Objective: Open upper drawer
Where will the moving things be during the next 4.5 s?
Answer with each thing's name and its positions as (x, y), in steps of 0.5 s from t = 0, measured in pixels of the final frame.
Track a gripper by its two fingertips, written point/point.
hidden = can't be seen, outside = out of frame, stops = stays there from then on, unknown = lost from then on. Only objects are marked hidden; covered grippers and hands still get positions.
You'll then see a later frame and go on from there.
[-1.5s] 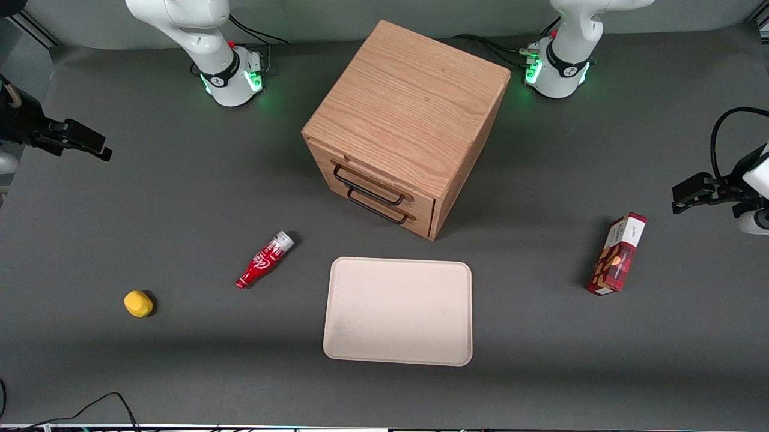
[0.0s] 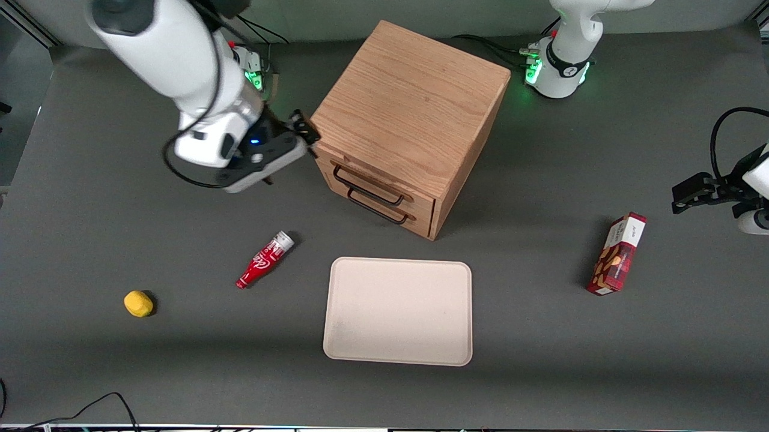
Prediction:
wooden upper drawer with black handle: (395, 136) (395, 136) (395, 136) (395, 136) (394, 138) (383, 158) (370, 181) (357, 205) (347, 221) (346, 223)
gripper: (273, 180)/(315, 156) (328, 194)/(360, 163) (338, 208)/(361, 174) (342, 215)/(364, 182) (341, 227)/(363, 194) (327, 253)/(349, 221) (299, 277)/(322, 244) (271, 297)/(296, 261) (253, 310)/(281, 275) (218, 321)/(251, 285)

